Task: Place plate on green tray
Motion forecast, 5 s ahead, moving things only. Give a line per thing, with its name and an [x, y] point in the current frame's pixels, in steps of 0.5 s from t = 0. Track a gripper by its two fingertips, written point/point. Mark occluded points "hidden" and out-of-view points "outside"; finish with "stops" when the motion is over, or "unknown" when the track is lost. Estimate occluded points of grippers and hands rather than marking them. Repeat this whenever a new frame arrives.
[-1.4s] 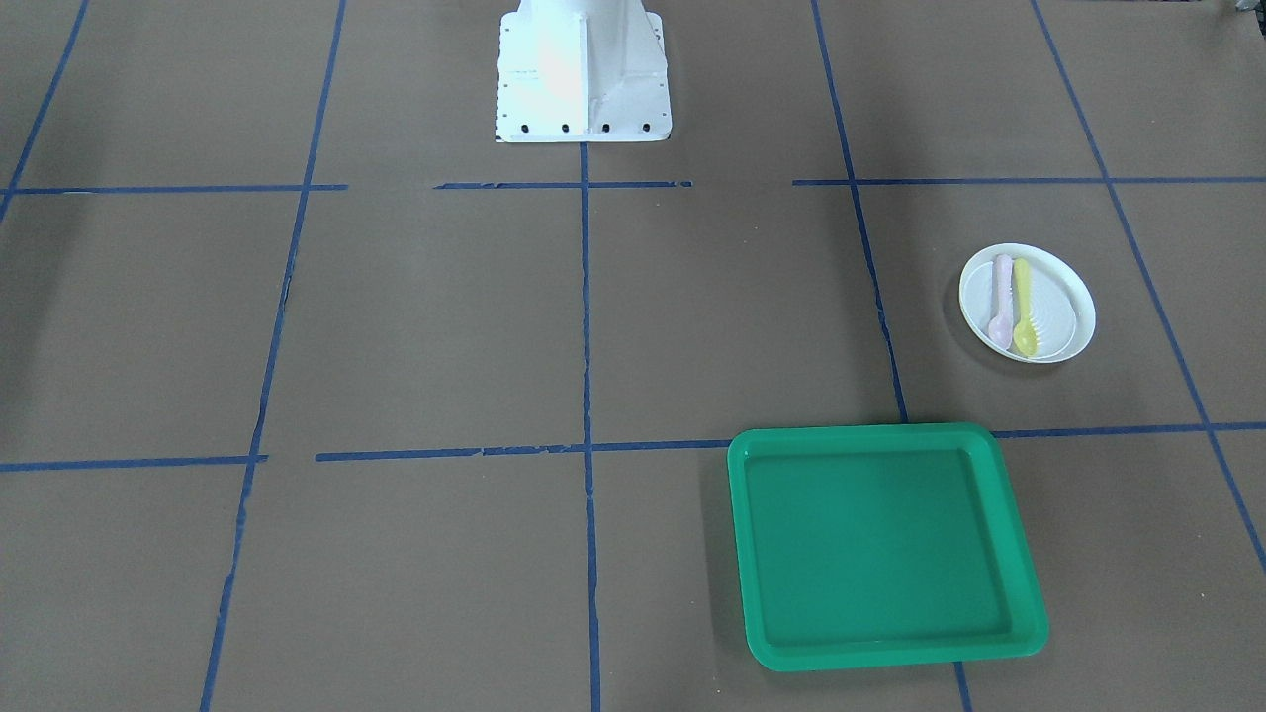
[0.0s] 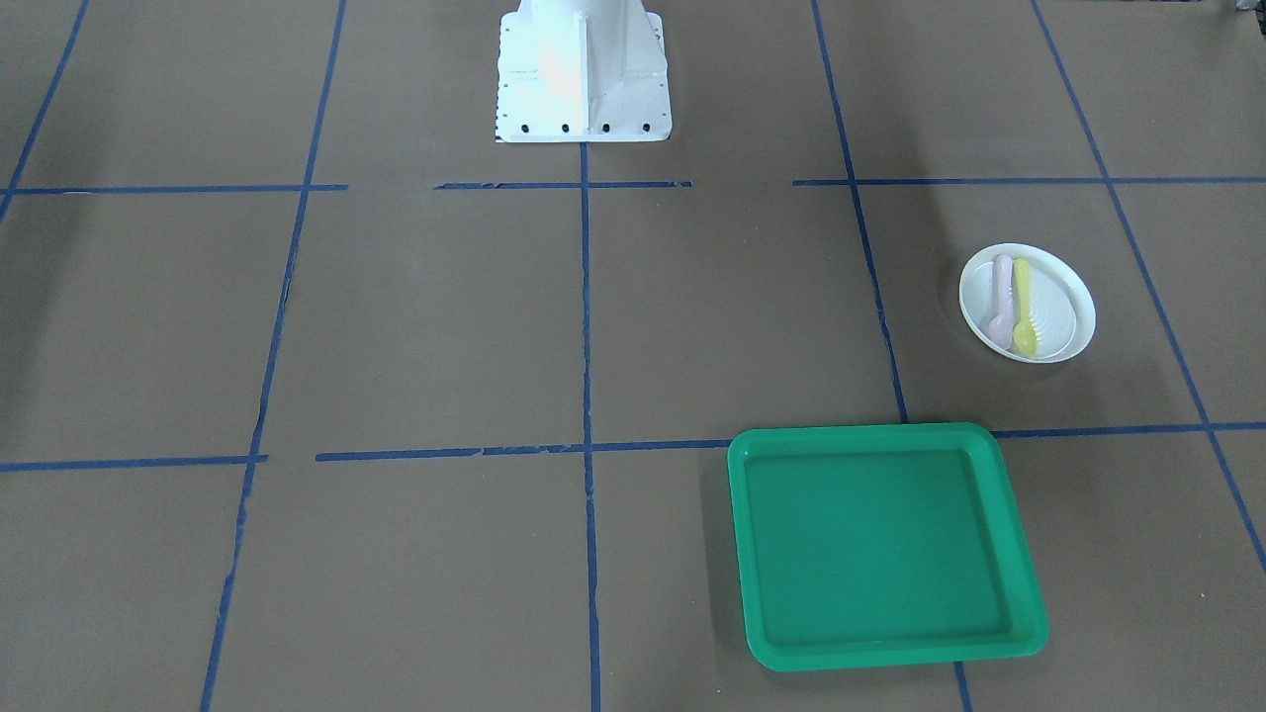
white plate with two spoons: [1027, 303] [1027, 303] [1027, 303] [1027, 303] [1005, 303] [970, 316] [903, 364] [893, 449] [897, 513] [894, 541] [892, 554]
robot's left gripper: outside [1230, 273]/[1167, 262] [1136, 312]/[1079, 304] [1111, 313]/[1062, 307] [1085, 314]/[1072, 312] [1031, 308]/[1030, 307] [969, 359]/[968, 359] [959, 432]/[958, 432] [965, 489]/[963, 490] [968, 518]/[965, 519] [1008, 509]/[967, 521]

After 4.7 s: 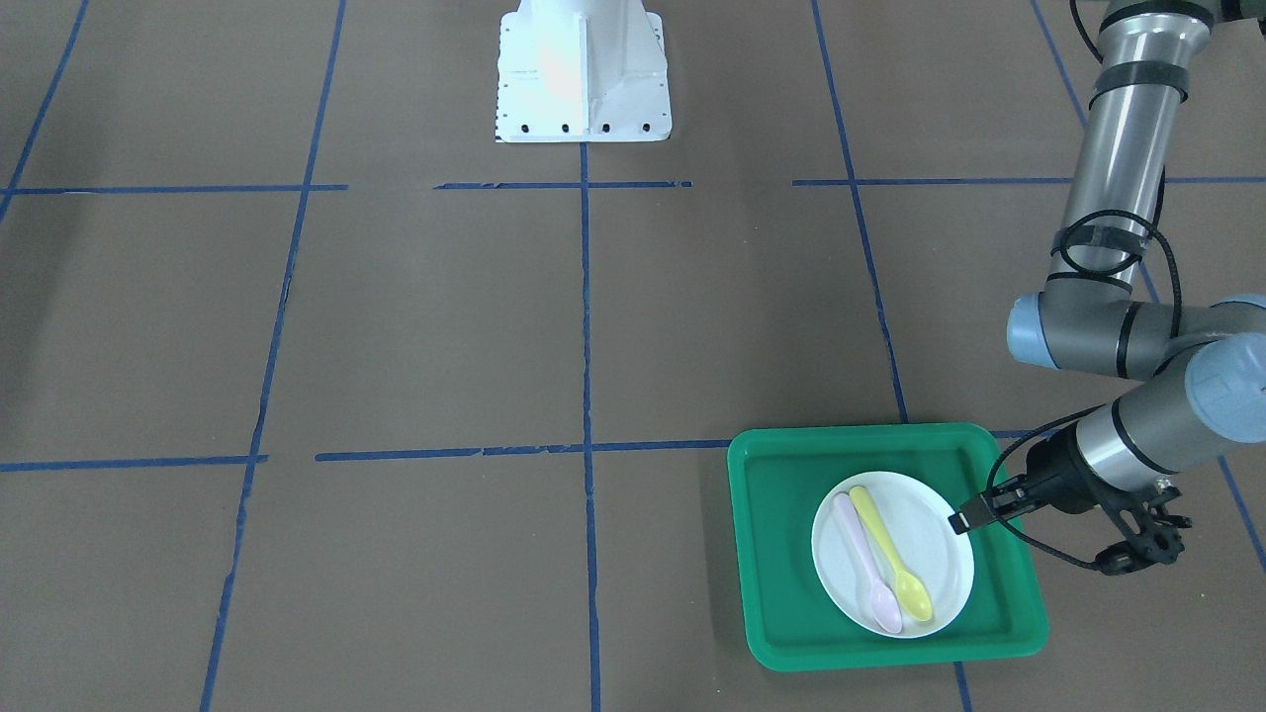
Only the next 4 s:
robot's left gripper: [976, 519]/[958, 525] [1054, 486]/[1014, 497] [1247, 434]/[1196, 431] outside outside outside outside outside outside

